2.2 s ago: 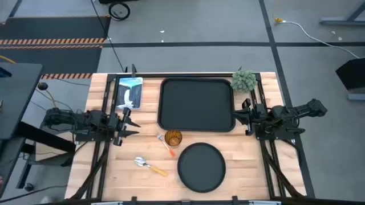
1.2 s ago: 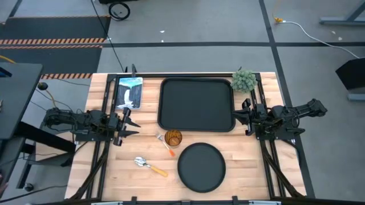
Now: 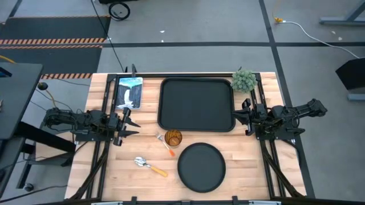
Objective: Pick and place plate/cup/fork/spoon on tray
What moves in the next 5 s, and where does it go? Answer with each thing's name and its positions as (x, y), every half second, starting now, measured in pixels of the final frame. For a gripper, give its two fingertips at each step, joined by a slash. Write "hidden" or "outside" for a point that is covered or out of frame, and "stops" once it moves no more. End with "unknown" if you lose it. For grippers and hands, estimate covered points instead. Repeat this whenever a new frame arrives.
robot's left gripper: (141, 127)/(139, 132) (141, 127)/(139, 132) (141, 127)/(139, 132) (140, 126)/(138, 131) (146, 125)/(146, 129) (150, 126)/(149, 131) (162, 131)/(161, 136) (169, 127)/(168, 134) (173, 127)/(173, 133) (175, 128)/(175, 131) (176, 128)/(176, 129)

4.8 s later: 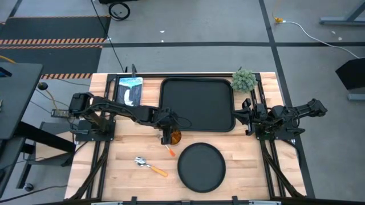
amber glass cup: (173, 137) (178, 132) (194, 114) (208, 101) (212, 95) (210, 94) (208, 93) stops
robot's left gripper: (176, 129)/(176, 129) (181, 123)/(181, 124) (196, 103)/(196, 104) (208, 92)/(208, 93) (213, 84)/(213, 85) (207, 86)/(208, 87) (207, 86)/(208, 89) (207, 81)/(208, 86) (205, 77)/(206, 83) (198, 78)/(199, 84) (197, 86)/(198, 92)

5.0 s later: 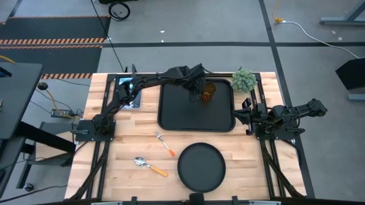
amber glass cup: (208, 92) (208, 92) (211, 92) (214, 92) (215, 92) (217, 90) (221, 88) stops
robot's left gripper: (197, 86)/(198, 92) (200, 91)/(200, 94) (204, 90)/(204, 92) (205, 93)/(205, 94) (208, 96)/(208, 98) (211, 94)/(211, 96) (213, 94)/(214, 95) (203, 103)/(203, 105) (199, 104)/(198, 106) (189, 111)/(189, 112) (188, 124)/(187, 125)

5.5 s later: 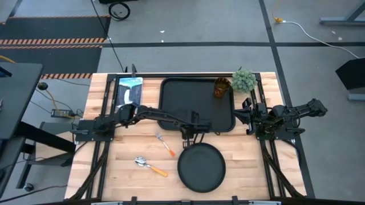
round black plate: (201, 167) (201, 167) (201, 167) (201, 167) (201, 167) (201, 167) (201, 167) (196, 170) (198, 160) (200, 139) (198, 116)
robot's left gripper: (188, 133)/(188, 134) (192, 134)/(192, 137) (188, 143)/(188, 144) (184, 148)/(183, 149) (183, 148)/(184, 152) (185, 147)/(187, 152) (184, 150)/(186, 153) (184, 149)/(184, 149) (188, 143)/(188, 144) (188, 117)/(188, 117) (183, 94)/(183, 94)

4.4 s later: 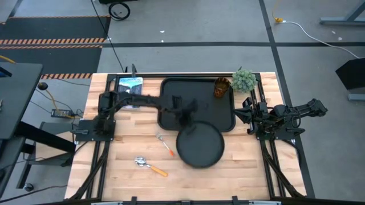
round black plate: (200, 144) (198, 121) (198, 106) (200, 106) (201, 106) (201, 106) (201, 106) (207, 108) stops
robot's left gripper: (189, 124)/(189, 124) (184, 96)/(184, 97) (184, 94)/(184, 95) (186, 94)/(186, 94) (185, 94)/(186, 94) (183, 96)/(186, 98) (176, 99)/(178, 102) (183, 105)/(185, 109) (176, 109)/(177, 112) (175, 121)/(177, 124) (172, 139)/(173, 144)

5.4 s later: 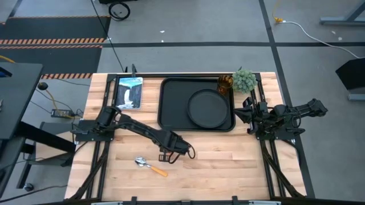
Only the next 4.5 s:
fork with orange handle: (165, 145) hidden hidden hidden hidden hidden hidden hidden hidden (178, 107)
robot's left gripper: (167, 141)/(167, 145) (164, 142)/(163, 146) (164, 143)/(161, 146) (162, 145)/(162, 145) (168, 144)/(167, 144) (173, 129)/(172, 129) (177, 107)/(177, 107) (180, 107)/(179, 107) stops

